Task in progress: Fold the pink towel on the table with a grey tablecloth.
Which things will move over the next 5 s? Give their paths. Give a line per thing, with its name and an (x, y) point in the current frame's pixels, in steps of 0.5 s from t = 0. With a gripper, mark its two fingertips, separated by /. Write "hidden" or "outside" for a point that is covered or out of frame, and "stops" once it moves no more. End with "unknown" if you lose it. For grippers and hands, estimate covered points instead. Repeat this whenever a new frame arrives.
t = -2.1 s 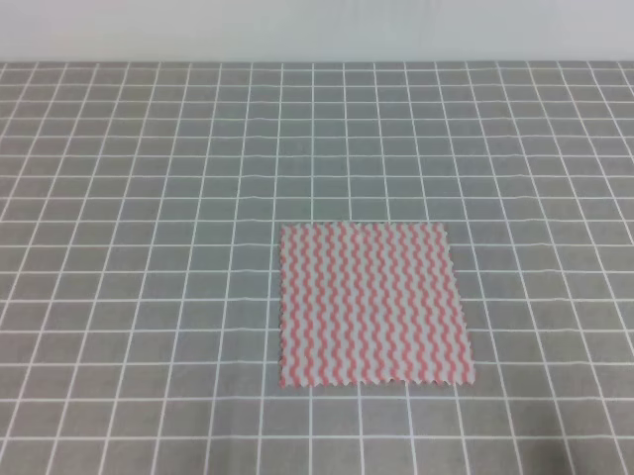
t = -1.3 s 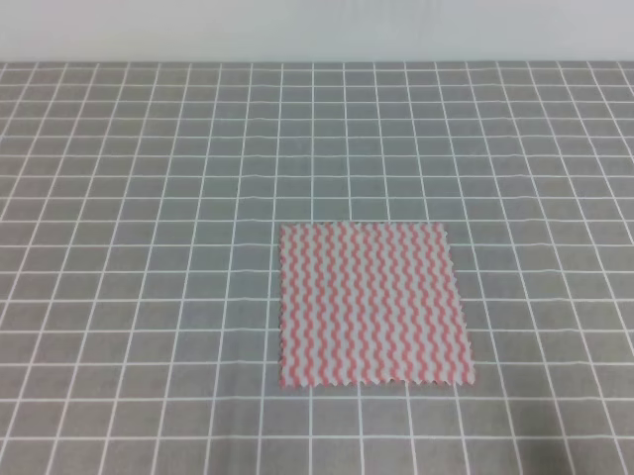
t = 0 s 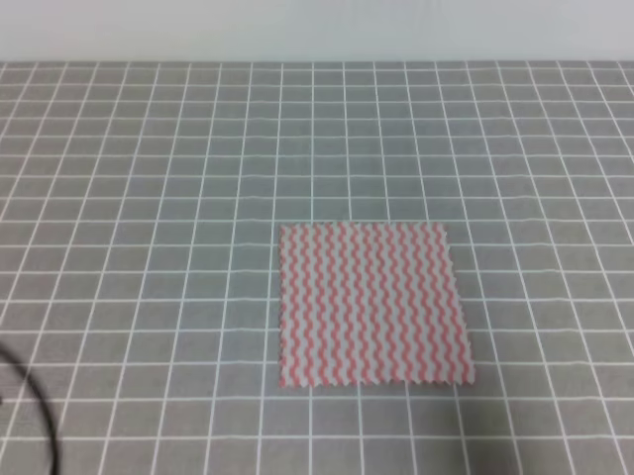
pink zigzag towel: (371, 305) (371, 305) (371, 305) (371, 305) (371, 305) (371, 305) (371, 305) (371, 304) (365, 299) (358, 291) (357, 284)
left gripper: outside (137, 291)/(125, 342) (223, 306)/(214, 354) (245, 308)/(237, 356) (248, 310)/(238, 360) (251, 312)/(239, 362) (251, 312)/(239, 363) (251, 312)/(238, 367) (259, 327)/(242, 398) (276, 341)/(251, 424) (298, 365)/(267, 442)
right gripper: outside (590, 352)/(588, 372) (483, 339)/(484, 364) (455, 338)/(457, 370) (444, 335)/(446, 371) (438, 336)/(443, 371) (437, 337)/(445, 372) (436, 335)/(449, 370) (426, 304)/(440, 339) (412, 270)/(425, 301) (406, 254)/(421, 282)

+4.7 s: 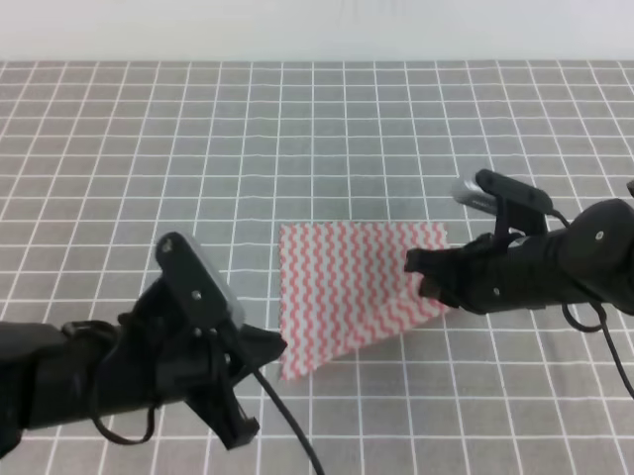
pink zigzag towel: (357, 288) (357, 282) (357, 280) (357, 281) (357, 281) (358, 280) (362, 277) (366, 273) (368, 268) stops
left gripper: (284, 344)/(256, 429) (307, 379)/(274, 450) (305, 388)/(281, 443) (304, 379)/(285, 413) (303, 366)/(288, 381) (296, 344)/(286, 356) (297, 325)/(289, 335) (296, 303)/(290, 312) (294, 282)/(289, 292) (296, 275)/(291, 284) (294, 261)/(289, 271)
right gripper: (406, 260)/(421, 290) (405, 249)/(420, 277) (404, 249)/(419, 275) (404, 250)/(419, 276) (404, 252)/(418, 277) (404, 253)/(419, 278) (409, 249)/(424, 275) (415, 243)/(430, 269) (421, 241)/(437, 266) (424, 248)/(442, 275) (420, 242)/(437, 269)

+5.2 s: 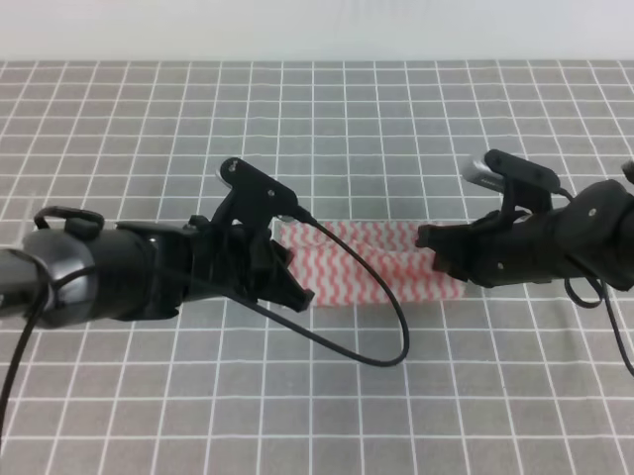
left gripper: (293, 253)/(288, 263) (295, 256)/(290, 266) (296, 258)/(291, 268) (291, 256)/(286, 266) (289, 251)/(285, 262) (292, 244)/(288, 255) (293, 248)/(289, 259) (292, 244)/(300, 273) (288, 202)/(303, 236) (322, 209)/(328, 244) (353, 228)/(350, 263)
right gripper: (417, 237)/(434, 264) (414, 232)/(430, 260) (414, 230)/(431, 260) (410, 229)/(428, 259) (406, 222)/(423, 252) (404, 222)/(421, 251) (403, 222)/(420, 251) (403, 222)/(420, 251) (403, 222)/(420, 251) (404, 219)/(422, 247) (412, 213)/(428, 243)

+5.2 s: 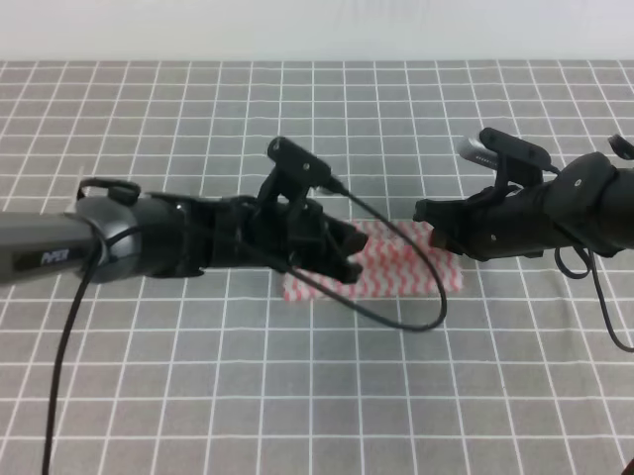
left gripper: (368, 237)/(361, 271) (407, 248)/(402, 287) (418, 254)/(411, 292) (420, 244)/(415, 283) (413, 248)/(408, 286) (408, 246)/(405, 286) (402, 244)/(402, 284) (397, 241)/(399, 282) (384, 223)/(387, 264) (375, 212)/(378, 250) (376, 206)/(378, 243)
right gripper: (415, 211)/(431, 241) (415, 210)/(431, 241) (415, 210)/(431, 241) (415, 210)/(431, 241) (415, 210)/(431, 241) (416, 207)/(429, 237) (417, 204)/(427, 232) (418, 201)/(425, 227) (413, 204)/(423, 232) (409, 210)/(429, 238) (417, 200)/(440, 224)

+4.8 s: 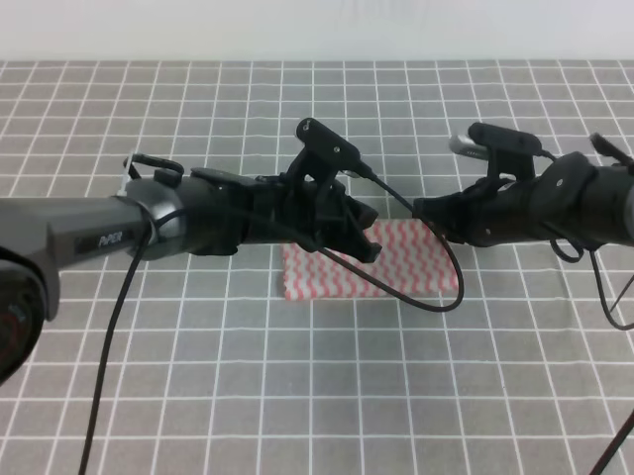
left gripper: (376, 213)/(379, 250) (374, 198)/(377, 236) (348, 203)/(358, 233) (344, 212)/(354, 239) (335, 188)/(337, 211) (321, 222)/(316, 237) (332, 274)/(327, 288) (316, 276)/(310, 290) (314, 269)/(308, 283) (318, 259)/(313, 273) (324, 248)/(319, 262)
right gripper: (413, 209)/(439, 234) (421, 190)/(442, 214) (400, 193)/(419, 219) (395, 202)/(415, 229) (410, 184)/(431, 213) (422, 183)/(444, 218) (380, 217)/(404, 251) (379, 235)/(404, 268) (379, 244)/(404, 278) stops

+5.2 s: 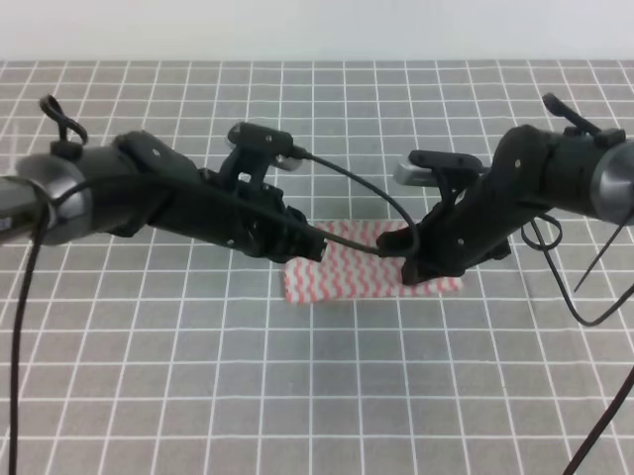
pink zigzag towel: (371, 259) (371, 259) (371, 259) (371, 259) (371, 259) (371, 259) (367, 258) (358, 256) (345, 256) (334, 256) (334, 256)
left gripper: (326, 243)/(321, 258) (319, 245)/(314, 260) (316, 249)/(312, 263) (316, 249)/(313, 264) (317, 249)/(313, 264) (317, 249)/(313, 264) (317, 249)/(313, 264) (316, 247)/(312, 262) (312, 237)/(308, 252) (305, 228)/(301, 244) (295, 223)/(291, 242)
right gripper: (377, 244)/(404, 281) (390, 216)/(414, 254) (407, 198)/(422, 239) (414, 202)/(425, 243) (415, 209)/(429, 251) (415, 210)/(432, 253) (406, 200)/(423, 246) (384, 176)/(396, 226) (357, 176)/(367, 223) (335, 175)/(344, 221) (335, 175)/(345, 221)

